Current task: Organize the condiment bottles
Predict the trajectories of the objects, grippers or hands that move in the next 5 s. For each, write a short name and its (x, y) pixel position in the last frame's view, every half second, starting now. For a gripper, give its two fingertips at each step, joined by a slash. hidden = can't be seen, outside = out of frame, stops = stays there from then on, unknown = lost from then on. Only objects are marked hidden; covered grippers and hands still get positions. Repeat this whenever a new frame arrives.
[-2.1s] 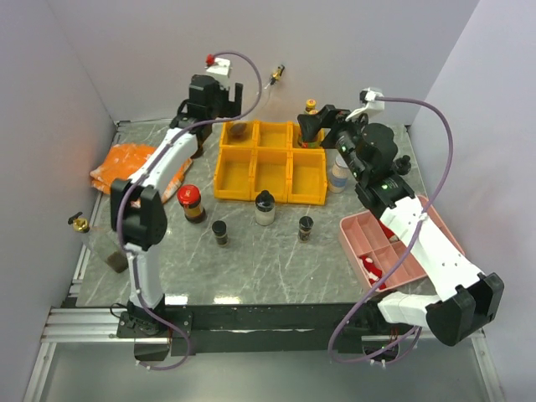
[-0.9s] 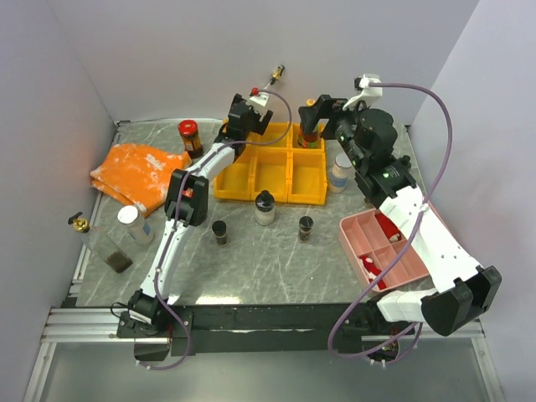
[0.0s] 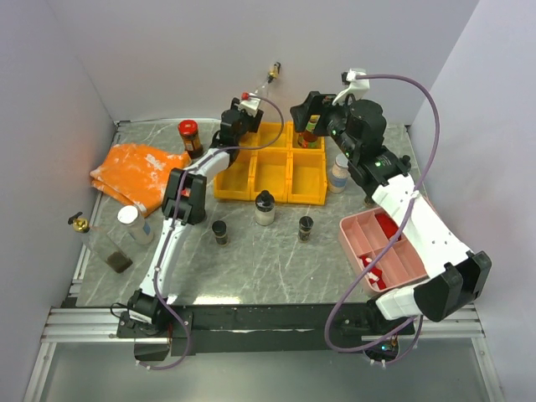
clear glass bottle with gold spout: (255, 105) (253, 98) (253, 81) (259, 95) (266, 109) (277, 121) (298, 140) (310, 148) stops
robot's left gripper: (245, 107)/(260, 114) (248, 100)/(262, 107) (244, 83)/(260, 91) (253, 97)/(267, 109) (259, 106)/(272, 117) (242, 99)/(266, 116) (234, 120)/(256, 128) (239, 134)/(257, 139) (247, 143)/(261, 147) (247, 139)/(260, 142) (240, 131)/(255, 133)
robot's right gripper: (293, 108)/(322, 107) (294, 102)/(322, 102) (283, 61)/(302, 59) (264, 63)/(281, 60) (261, 71)/(268, 70) (268, 82)/(277, 80) (289, 107)/(299, 103) (298, 116)/(308, 111) (303, 122)/(313, 118) stops

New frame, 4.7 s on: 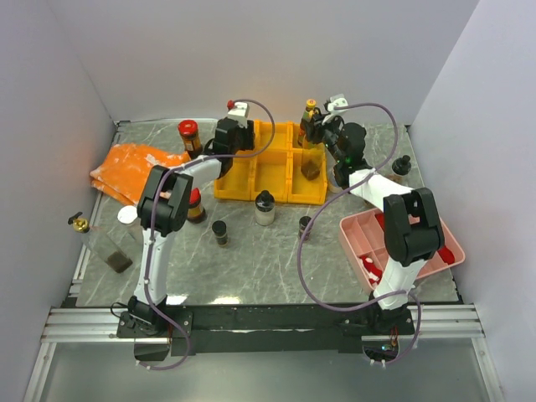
robot's left gripper: (243, 134)/(255, 136) (239, 130)/(251, 132) (235, 140)/(235, 140) (237, 158)/(237, 158) (235, 148)/(235, 148) (234, 147)/(234, 147) (228, 138)/(239, 138) (218, 120)/(244, 118) (181, 136)/(209, 126) (170, 132)/(197, 126) (175, 133)/(198, 130)
robot's right gripper: (303, 118)/(313, 114) (303, 118)/(312, 115) (303, 118)/(312, 115) (301, 117)/(311, 114) (299, 111)/(308, 108) (296, 108)/(305, 104) (300, 116)/(317, 107) (308, 118)/(332, 108) (308, 140)/(334, 139) (318, 146)/(345, 146) (326, 142)/(353, 143)

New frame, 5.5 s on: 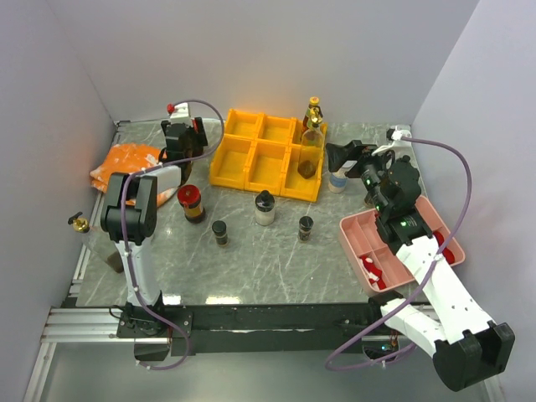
red-lidded sauce jar: (191, 139) (201, 130) (204, 130) (205, 133) (205, 132) (208, 120) (221, 109) (235, 105) (241, 113) (246, 117) (245, 116)
robot's left gripper: (181, 132)/(202, 130) (192, 127)/(192, 127) (185, 118)/(208, 118) (191, 120)/(214, 121) (198, 119)/(214, 120) (198, 109)/(215, 110) (204, 96)/(222, 97) (231, 82)/(249, 86) (236, 98)/(253, 101) (240, 101)/(256, 104) (232, 92)/(256, 97)

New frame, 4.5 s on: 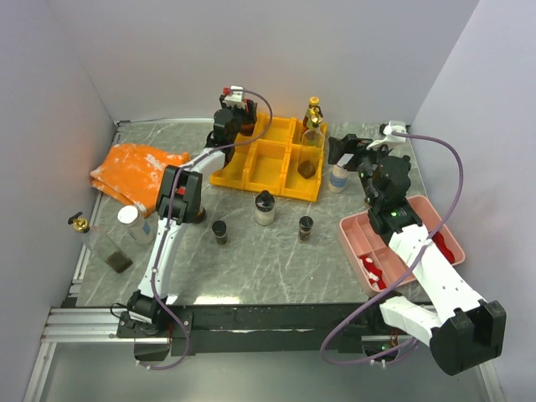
red-lidded jar with yellow label: (192, 203) (192, 203) (192, 203) (192, 203) hidden hidden hidden hidden (205, 159) (217, 143) (229, 133)
robot's left gripper: (240, 100)/(256, 104) (231, 90)/(256, 94) (188, 89)/(220, 81) (179, 189)/(208, 181) (172, 201)/(200, 190) (178, 200)/(205, 190) (180, 201)/(206, 193) (185, 199)/(204, 194) (190, 172)/(210, 169) (215, 124)/(234, 124) (223, 113)/(240, 114)
robot's right gripper: (332, 137)/(361, 139) (332, 139)/(360, 140) (340, 146)/(367, 150) (329, 162)/(353, 162) (329, 162)/(353, 161) (327, 165)/(351, 163) (328, 165)/(352, 164) (328, 165)/(353, 163) (330, 164)/(354, 163) (334, 164)/(359, 162) (340, 165)/(366, 164)

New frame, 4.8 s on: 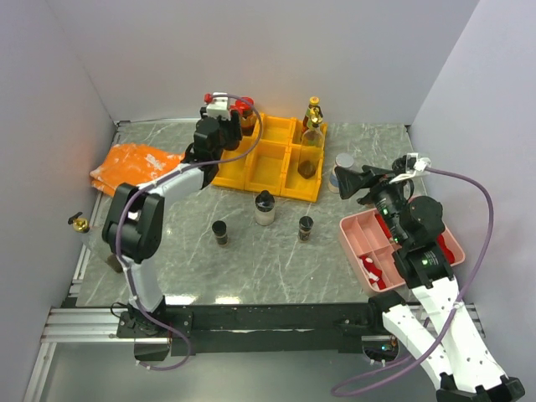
red-lidded jar with yellow label: (229, 128) (230, 143) (230, 157) (230, 163) stops
robot's left gripper: (222, 116)/(240, 118) (232, 90)/(232, 90) (223, 110)/(235, 111) (220, 131)/(239, 133) (226, 152)/(244, 155) (229, 150)/(247, 152) (223, 154)/(242, 157) (221, 161)/(240, 165) (222, 163)/(241, 167) (227, 161)/(237, 163) (224, 160)/(237, 162)

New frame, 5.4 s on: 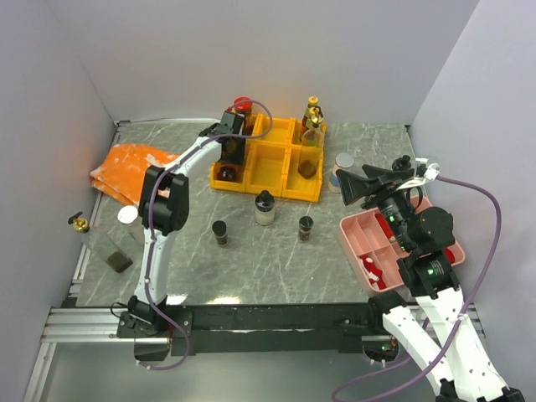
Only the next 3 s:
red-lidded jar with yellow label: (229, 163) (227, 163) (228, 153) (233, 129) (241, 112) (239, 111) (237, 111)
robot's left gripper: (223, 161)/(237, 163) (217, 154)/(231, 155) (221, 150)/(235, 152) (224, 127)/(239, 131) (235, 110)/(250, 115) stops
robot's right gripper: (338, 168)/(363, 164) (331, 168)/(354, 165) (328, 168)/(351, 165) (319, 168)/(341, 166) (319, 168)/(342, 166) (321, 161)/(345, 160) (319, 158)/(344, 158)

